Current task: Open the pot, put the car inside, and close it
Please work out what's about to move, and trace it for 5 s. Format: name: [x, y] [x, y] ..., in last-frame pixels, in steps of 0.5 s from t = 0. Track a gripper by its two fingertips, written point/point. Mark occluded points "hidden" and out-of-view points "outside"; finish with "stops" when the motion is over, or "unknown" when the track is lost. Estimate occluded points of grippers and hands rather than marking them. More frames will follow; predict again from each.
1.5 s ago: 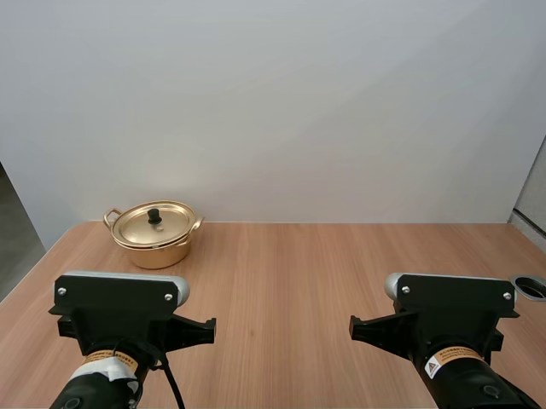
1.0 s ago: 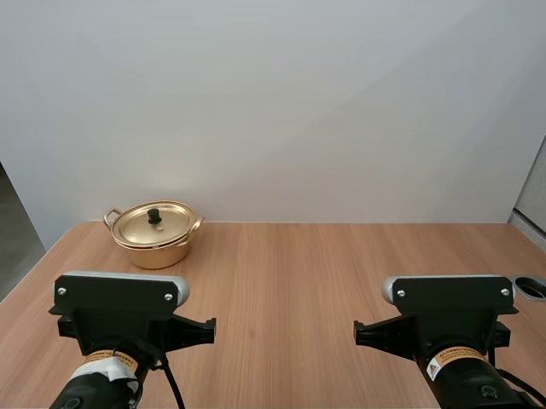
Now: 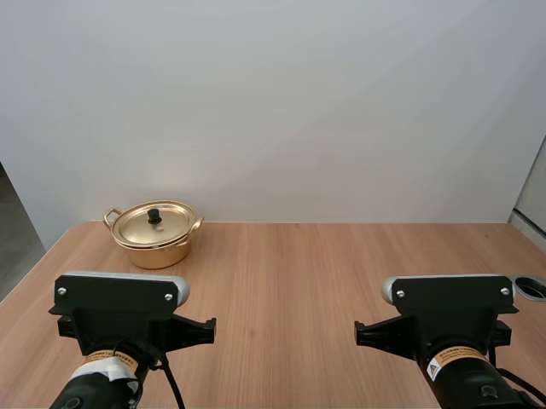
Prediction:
gold lid with black knob: [154, 224] hidden hidden [154, 224] [154, 224] [154, 224] [154, 224] [153, 224] [150, 214] [144, 157] [148, 105]
robot's left gripper: [167, 287]/[167, 287] [166, 283]/[166, 283] [137, 199]/[137, 199] [124, 161]/[124, 161] [76, 135]/[100, 139] [121, 136]/[164, 150] [145, 192]/[181, 201] [140, 202]/[175, 210] [150, 209]/[165, 213] [131, 130]/[147, 134] [141, 82]/[160, 85]
robot's right gripper: [407, 298]/[407, 298] [424, 297]/[424, 297] [430, 215]/[430, 215] [463, 178]/[463, 178] [412, 241]/[421, 239] [410, 199]/[457, 182] [414, 207]/[462, 190] [416, 210]/[464, 193] [416, 210]/[463, 193] [402, 233]/[452, 229] [393, 297]/[439, 293]

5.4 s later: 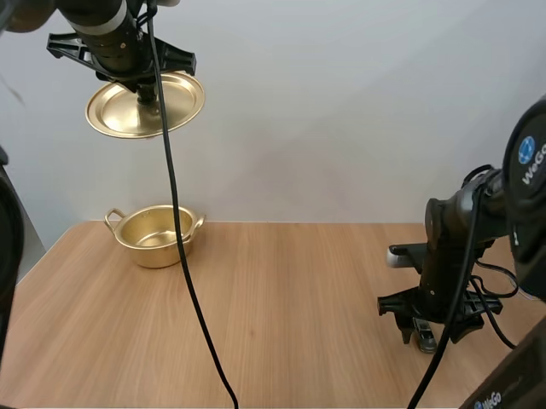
gold lid with black knob: [145, 105] [141, 105] [94, 72] [47, 39] [0, 7] [0, 6] [0, 6] [2, 9] [65, 99] [129, 189] [153, 207]
gray toy car: [424, 334] [417, 316] [338, 275] [260, 234] [181, 193] [168, 209] [155, 225] [157, 238] stops
robot's left gripper: [138, 83]/[158, 86] [135, 81]/[156, 84] outside/[112, 1] outside outside outside outside outside [34, 35]/[66, 44] [124, 167]/[142, 170] [149, 188]/[164, 190]
robot's right gripper: [404, 331]/[449, 331] [407, 317]/[427, 318] [394, 230]/[412, 231] [285, 168]/[300, 167] [174, 196]/[188, 191] [152, 225]/[166, 219] [145, 219]/[169, 209] [152, 196]/[171, 185] [214, 116]/[214, 116] outside outside

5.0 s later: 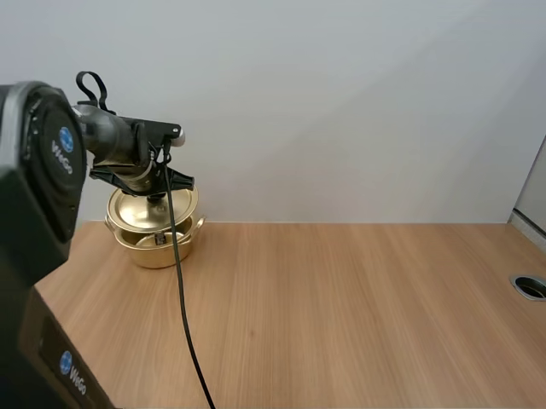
gold lid with black knob: [153, 207] [157, 219] stops
robot's left gripper: [149, 188]/[164, 190] [154, 200]/[168, 202] [157, 212]/[170, 214] [146, 217]/[174, 222] [131, 135]/[154, 142] [116, 80]/[116, 80] [129, 68]/[129, 68] [139, 81]/[139, 81] [152, 244]/[152, 244] [164, 289]/[164, 289] [164, 289]/[164, 289]
robot's right gripper: outside outside outside outside outside outside [384, 77]/[384, 77] [380, 172]/[380, 172] [368, 210]/[368, 210] [381, 239]/[381, 239] [388, 262]/[388, 262]

